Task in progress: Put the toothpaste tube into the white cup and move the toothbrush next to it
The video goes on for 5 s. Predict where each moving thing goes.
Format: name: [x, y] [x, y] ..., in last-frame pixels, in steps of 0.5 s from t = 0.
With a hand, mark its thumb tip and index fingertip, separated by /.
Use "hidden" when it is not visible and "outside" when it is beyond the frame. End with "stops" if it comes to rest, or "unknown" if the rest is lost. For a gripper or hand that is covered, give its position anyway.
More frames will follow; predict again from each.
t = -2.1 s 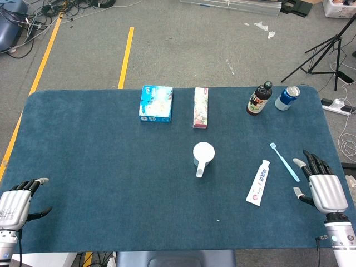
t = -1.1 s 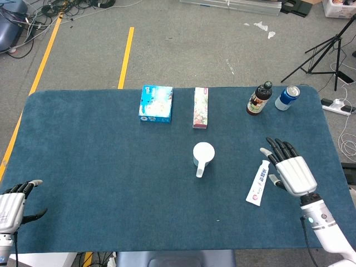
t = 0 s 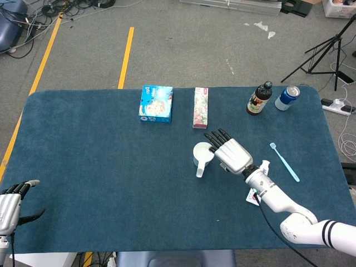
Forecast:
white cup with handle: [203, 157] [203, 157] [203, 157] [205, 155] [218, 158] [234, 167] [242, 174] stops
right robot hand: [221, 164]/[210, 150] [212, 163]/[203, 150] [210, 162]/[202, 153] [211, 161]/[205, 152] [224, 166]/[218, 157] [239, 176]/[234, 166] [247, 182]/[242, 172] [249, 185]/[243, 173] [250, 187]/[243, 172] [257, 188]/[245, 169] [278, 180]/[263, 159]

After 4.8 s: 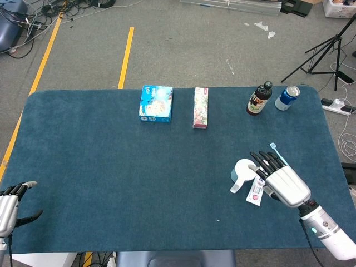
white toothpaste tube: [259, 184] [259, 184] [259, 184] [259, 184] [259, 184] [259, 184] [259, 185] [262, 186] [266, 188] stops
right robot hand: [264, 187]/[249, 166] [294, 172]/[280, 151] [299, 167]/[288, 150] [286, 170]/[276, 157] [275, 172]/[264, 160] [268, 174]/[256, 162] [270, 175]/[260, 165] [279, 180]/[269, 170] [287, 185]/[277, 175] [293, 188]/[283, 177] [294, 186]/[283, 174]

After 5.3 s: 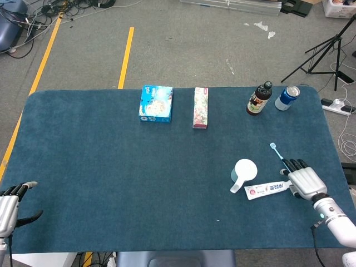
white toothpaste tube: [268, 189] [268, 189] [268, 189] [268, 189] [268, 189] [267, 189] [267, 192] [270, 193] [274, 193] [278, 191] [278, 188]
black phone: [345, 77] [345, 77] [345, 77] [345, 77] [345, 77] [345, 77] [345, 77] [345, 77] [347, 76] [349, 61] hidden
right robot hand: [291, 186]/[281, 173] [289, 192]/[279, 176] [285, 195]/[275, 178] [283, 194]/[276, 180] [282, 193]/[276, 181] [280, 192]/[275, 181] [282, 194]/[276, 182] [286, 195]/[281, 183] [288, 195]/[282, 183] [288, 194]/[283, 182] [287, 193]/[280, 181]
human hand: outside outside outside outside outside outside outside outside [344, 74]/[340, 73] [349, 58]/[347, 56] outside

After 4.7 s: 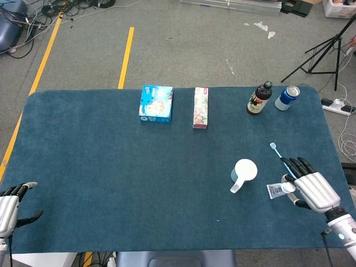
white toothpaste tube: [280, 190] [276, 187] [269, 184] [265, 175] [263, 166] [261, 164] [259, 165] [255, 166] [252, 167] [249, 168] [245, 169]
right robot hand: [289, 194]/[283, 182] [285, 193]/[278, 180] [279, 192]/[271, 177] [275, 181]/[267, 167] [272, 171]/[265, 157] [270, 168]/[263, 155] [266, 168]/[260, 155] [263, 169]/[256, 157] [259, 170]/[252, 157] [255, 171]/[248, 158] [251, 173]/[243, 158]

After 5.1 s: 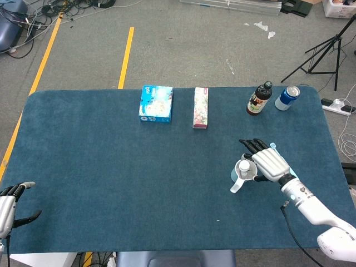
right robot hand: [250, 173]/[243, 159] [249, 173]/[236, 157] [256, 170]/[246, 152] [282, 165]/[275, 143] [296, 162]/[293, 141] [295, 159]/[292, 143] [292, 164]/[289, 150] [288, 166]/[284, 153] [287, 168]/[283, 154] [284, 169]/[281, 156] [281, 171]/[279, 157]

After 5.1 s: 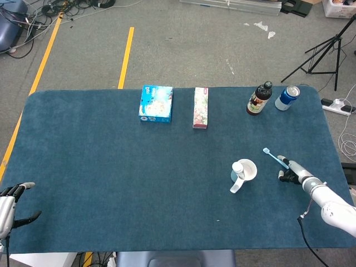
light blue toothbrush: [282, 163] [280, 165] [279, 169] stops
right robot hand: [281, 171]/[278, 157] [279, 175]/[275, 160] [278, 181]/[273, 166] [281, 178]/[273, 165] [286, 168]/[278, 156] [288, 169]/[282, 156] [285, 174]/[281, 161] [282, 176]/[279, 166] [279, 176]/[277, 168] [277, 176]/[275, 169] [276, 175]/[275, 170]

